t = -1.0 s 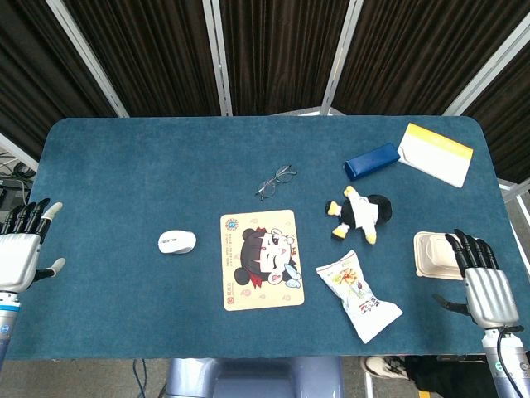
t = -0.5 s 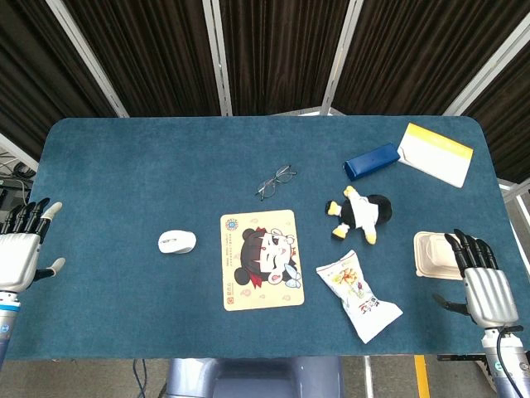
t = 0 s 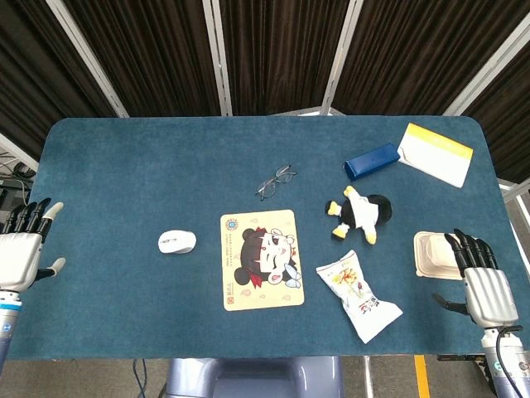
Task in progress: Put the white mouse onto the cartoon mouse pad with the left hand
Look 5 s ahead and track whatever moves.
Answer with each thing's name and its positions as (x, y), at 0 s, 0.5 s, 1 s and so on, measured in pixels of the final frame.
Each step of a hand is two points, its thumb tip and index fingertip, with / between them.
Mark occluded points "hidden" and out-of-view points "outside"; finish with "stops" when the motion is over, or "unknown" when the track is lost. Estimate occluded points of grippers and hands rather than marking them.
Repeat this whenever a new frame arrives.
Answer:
white computer mouse: (177, 242) (177, 242) (177, 242) (177, 242) (177, 242) (177, 242) (176, 242) (184, 236) (219, 225) hidden hidden
left robot hand: (63, 261)/(60, 205) (88, 247)/(92, 197) (135, 248)/(142, 210) (156, 253)/(167, 218) (164, 256)/(174, 221) (172, 259)/(181, 225) (175, 260)/(185, 228) (180, 255)/(195, 222) (210, 241)/(234, 214) (248, 248)/(274, 240) (253, 261)/(282, 262)

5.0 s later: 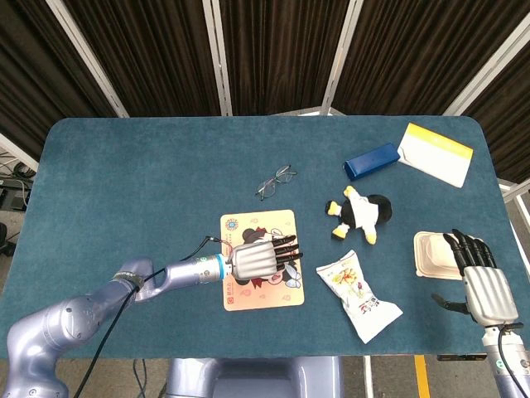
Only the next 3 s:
left robot hand: (253, 261)/(282, 262) (254, 263)/(284, 265) (252, 262)/(287, 265) (245, 256)/(288, 255) (222, 229)/(255, 209) (104, 228)/(122, 172) (69, 255)/(66, 193)

